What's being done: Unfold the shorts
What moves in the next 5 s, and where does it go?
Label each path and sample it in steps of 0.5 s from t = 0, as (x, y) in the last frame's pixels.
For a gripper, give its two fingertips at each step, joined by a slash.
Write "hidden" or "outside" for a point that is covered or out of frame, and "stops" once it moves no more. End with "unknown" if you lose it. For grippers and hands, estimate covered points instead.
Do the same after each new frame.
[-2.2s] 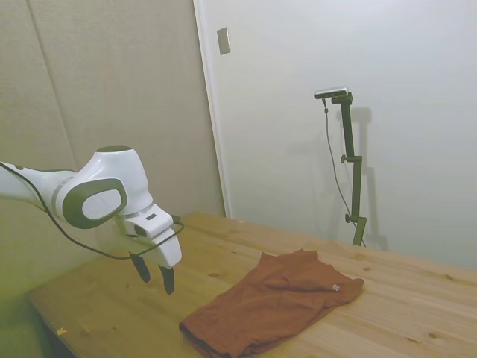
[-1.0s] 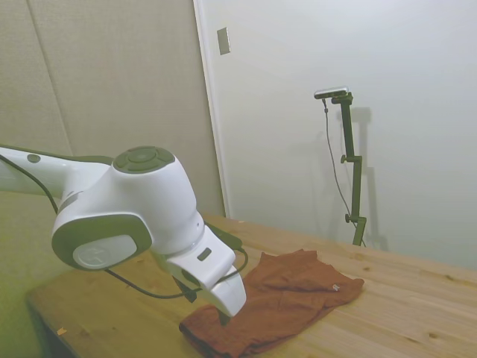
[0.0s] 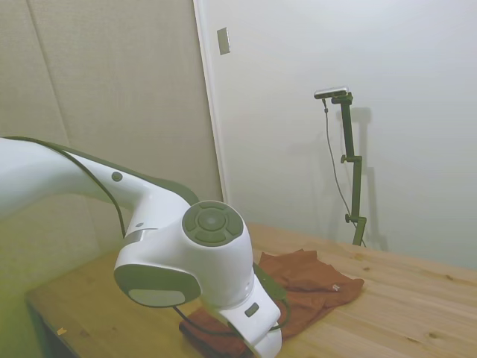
rust-brown shorts: (270, 303) (270, 303) (270, 303) (270, 303) (269, 302) (264, 299) (257, 294) (255, 295) stops
gripper: (253, 352)/(226, 320) (257, 356)/(230, 324) (250, 350)/(234, 330) (245, 348)/(240, 341) (243, 327)/(243, 327) (223, 262)/(223, 262) (189, 246)/(189, 246) (175, 256)/(175, 256) (172, 271)/(172, 271) (172, 278)/(172, 277) (176, 277)/(168, 274)

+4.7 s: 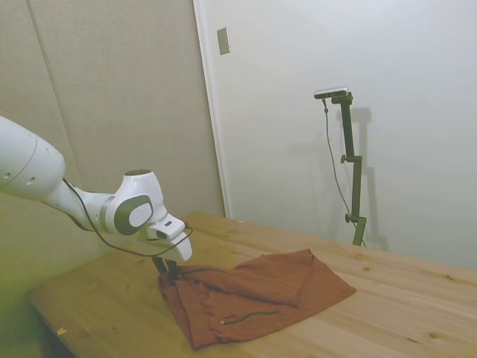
gripper: (173, 278)/(170, 277) (178, 274)/(165, 270) (175, 261)/(155, 255) (193, 251)/(171, 241) (193, 262)/(172, 249) (256, 267)/(237, 248) (295, 296)/(280, 270) (309, 303)/(295, 277) (302, 304)/(288, 279) (300, 306)/(287, 282) (296, 303)/(289, 290)

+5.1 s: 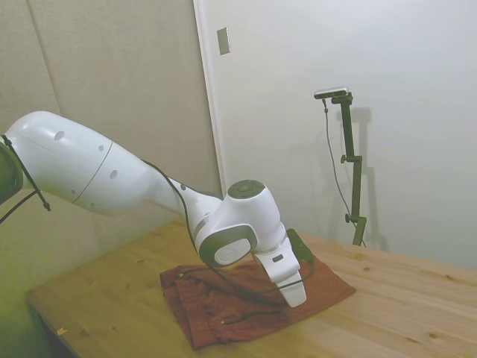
rust-brown shorts: (252, 297) (252, 297) (252, 295) (253, 291) (252, 285) stops
gripper: (296, 302)/(289, 291) (292, 297)/(292, 296) (285, 261)/(285, 261) (264, 220)/(264, 220) (251, 206)/(251, 206) (248, 209)/(248, 209) (243, 211)/(243, 211) (243, 219)/(243, 219) (243, 221)/(242, 219) (243, 217)/(238, 210) (234, 208)/(226, 196)

